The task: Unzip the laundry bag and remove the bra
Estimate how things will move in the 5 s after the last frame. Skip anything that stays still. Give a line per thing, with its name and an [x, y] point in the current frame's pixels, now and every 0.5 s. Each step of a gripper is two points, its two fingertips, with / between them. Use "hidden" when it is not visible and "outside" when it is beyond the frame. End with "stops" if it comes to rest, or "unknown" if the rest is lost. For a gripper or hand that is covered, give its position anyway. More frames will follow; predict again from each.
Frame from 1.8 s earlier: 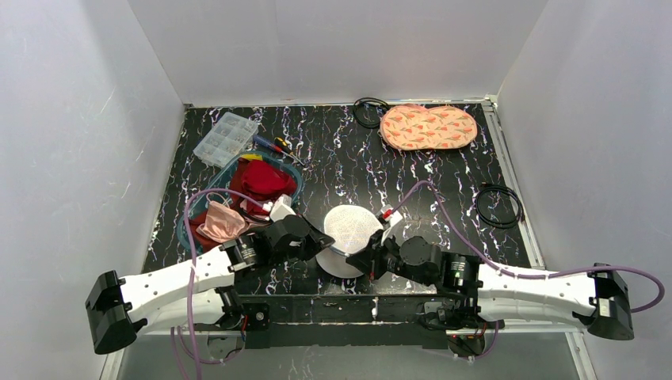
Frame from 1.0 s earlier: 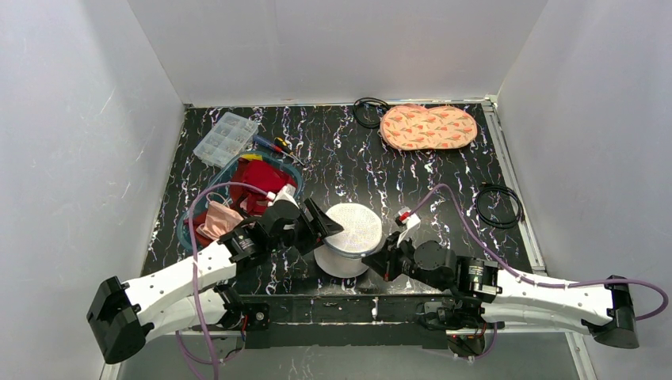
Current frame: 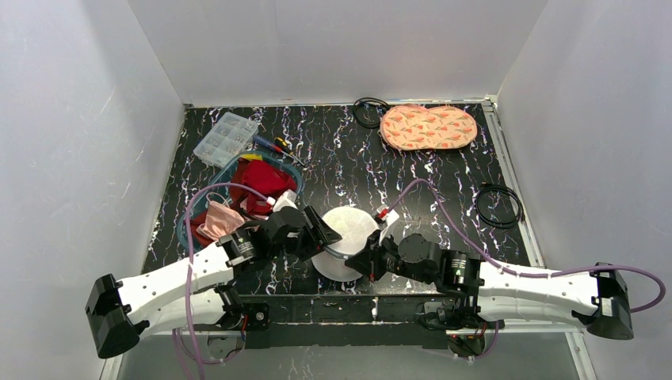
white mesh laundry bag: [344, 244] [343, 248] [341, 247] [341, 246] [340, 245] [345, 240] [349, 238] [345, 227] [335, 243] [336, 252] [342, 255]
robot's left gripper: [326, 246]/[339, 236] [329, 238]/[330, 238] [326, 237]/[327, 236] [325, 237]/[327, 236] [325, 237]/[326, 236] [332, 231]/[333, 230] [335, 233]/[336, 232] [317, 243]/[336, 234] [278, 228]/[297, 226] [288, 248]/[310, 247] [290, 242]/[312, 243]
robot's right gripper: [345, 261]/[345, 261] [352, 260]/[352, 260] [359, 258]/[359, 258] [362, 259]/[362, 259] [358, 261]/[365, 257] [363, 255]/[379, 255] [368, 245]/[374, 247] [363, 227]/[363, 227] [338, 219]/[338, 219] [365, 240]/[365, 240] [365, 243]/[365, 243]

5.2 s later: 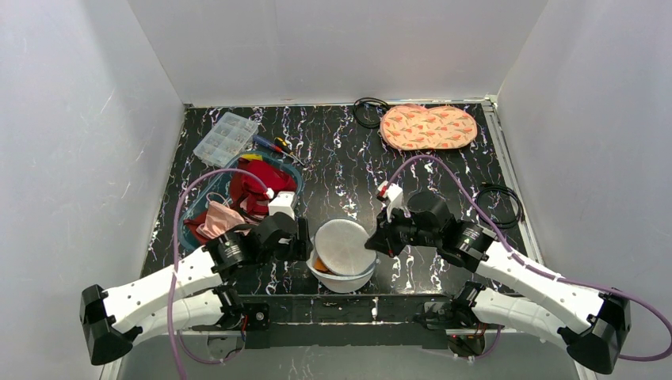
white mesh laundry bag: [342, 256] [342, 257] [300, 237] [345, 219] [341, 225] [336, 230] [333, 233] stops
orange bra: [339, 263] [340, 263] hidden hidden hidden hidden hidden hidden hidden hidden [332, 232]
robot's left gripper: [293, 244]/[312, 246] [307, 245]/[309, 246] [305, 207]/[307, 208] [330, 178]/[332, 179] [321, 205]/[322, 206] [327, 214]/[329, 214] [335, 215]/[336, 215] [335, 217]/[337, 216] [331, 218]/[333, 217] [330, 217]/[332, 217] [325, 220]/[327, 220]
robot's right gripper: [366, 243]/[366, 243] [366, 247]/[366, 247] [360, 239]/[377, 225] [359, 211]/[375, 214] [375, 214]/[395, 218] [346, 218]/[364, 222] [346, 206]/[358, 215] [351, 207]/[357, 212] [355, 207]/[359, 209] [349, 207]/[355, 211] [356, 213]/[356, 213]

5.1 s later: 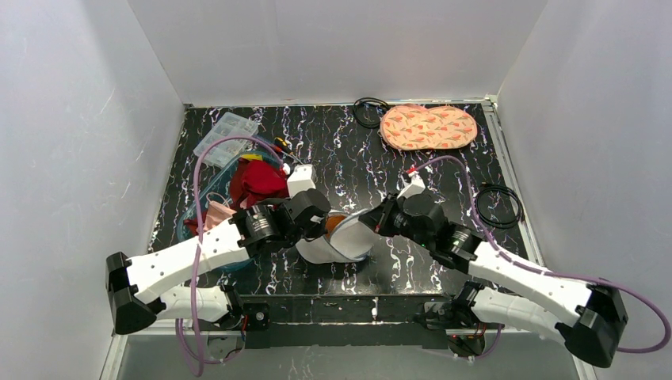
white mesh laundry bag: [337, 236] [337, 239] [334, 238] [332, 237] [332, 237] [332, 237] [335, 243] [341, 252] stops
orange bra: [332, 232] [330, 236] hidden hidden hidden hidden hidden [319, 239] stops
robot's left gripper: [323, 221]/[324, 220] [315, 220]/[317, 220] [316, 221]/[317, 221] [316, 221]/[317, 220] [316, 221]/[317, 220] [315, 220]/[317, 220] [311, 218]/[313, 218] [305, 216]/[306, 216] [308, 217]/[310, 217] [313, 221]/[314, 221] [313, 222]/[315, 222]
robot's right gripper: [361, 216]/[361, 216] [393, 236]/[410, 236] [372, 229]/[394, 235] [341, 203]/[361, 212] [336, 195]/[352, 207] [344, 205]/[345, 206] [356, 208]/[356, 208] [394, 226]/[394, 226] [393, 238]/[413, 237] [354, 247]/[373, 238] [344, 242]/[360, 233]

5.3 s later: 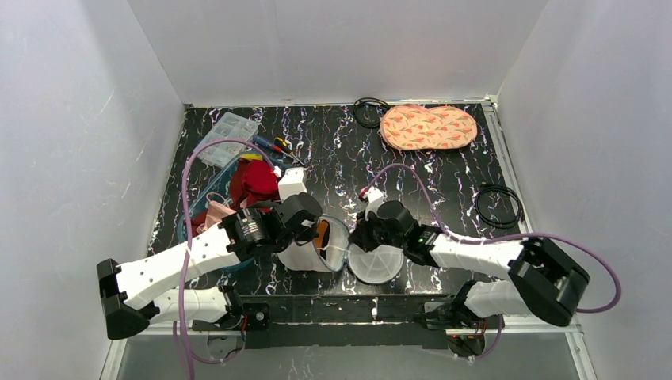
white mesh laundry bag: [340, 249] [354, 245] stops
orange bra: [318, 238] [345, 241] [357, 242] [358, 242] [356, 242] [353, 242] [352, 241] hidden hidden hidden [355, 244]
robot's left gripper: [313, 223]/[315, 223] [324, 228]/[326, 228] [326, 243]/[327, 243] [326, 242]/[329, 242] [323, 246]/[334, 245] [324, 250]/[326, 250] stops
robot's right gripper: [349, 237]/[349, 237] [371, 214]/[371, 214] [388, 238]/[397, 235] [374, 232]/[385, 226] [348, 260]/[356, 253] [350, 269]/[362, 259] [339, 245]/[360, 239] [330, 242]/[359, 238] [333, 241]/[360, 240] [342, 239]/[350, 238] [350, 242]/[361, 240]

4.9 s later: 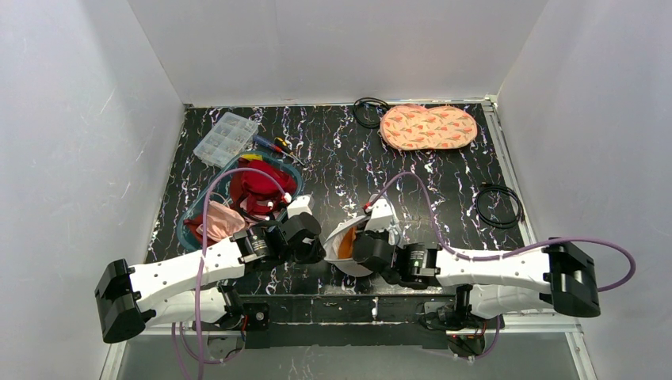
orange bra: [355, 244] hidden hidden [364, 246] [361, 245] [358, 245] [355, 243] [354, 236] [356, 232] [358, 230] [357, 235]
robot's right gripper: [354, 241]/[358, 240] [329, 249]/[354, 242] [330, 252]/[353, 245] [344, 251]/[346, 250] [357, 246]/[357, 246] [359, 247]/[359, 247] [359, 238]/[359, 238] [356, 224]/[356, 224] [359, 223]/[359, 223] [361, 235]/[361, 235] [349, 245]/[369, 235]

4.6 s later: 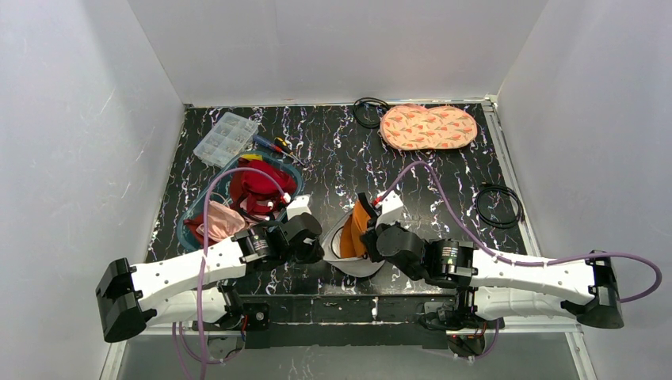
white mesh laundry bag: [355, 246] [360, 243] [362, 241] [361, 244] [361, 247] [360, 249] [361, 249] [363, 248] [365, 246] stops
robot's left gripper: [321, 252]/[323, 252] [325, 248]/[326, 248] [325, 249]/[327, 249] [325, 251]/[326, 251] [325, 252]/[326, 251] [325, 251]/[326, 250] [324, 248]/[328, 248] [314, 232]/[338, 229] [342, 235]/[369, 229] [349, 238]/[365, 232] [355, 234]/[357, 233]
robot's right gripper: [361, 236]/[362, 235] [346, 245]/[368, 234] [340, 249]/[368, 237] [345, 249]/[364, 243] [360, 246]/[360, 246] [358, 243]/[358, 243] [363, 237]/[363, 237] [365, 239]/[365, 239] [363, 242]/[363, 242] [360, 243]/[360, 243] [350, 260]/[361, 239]

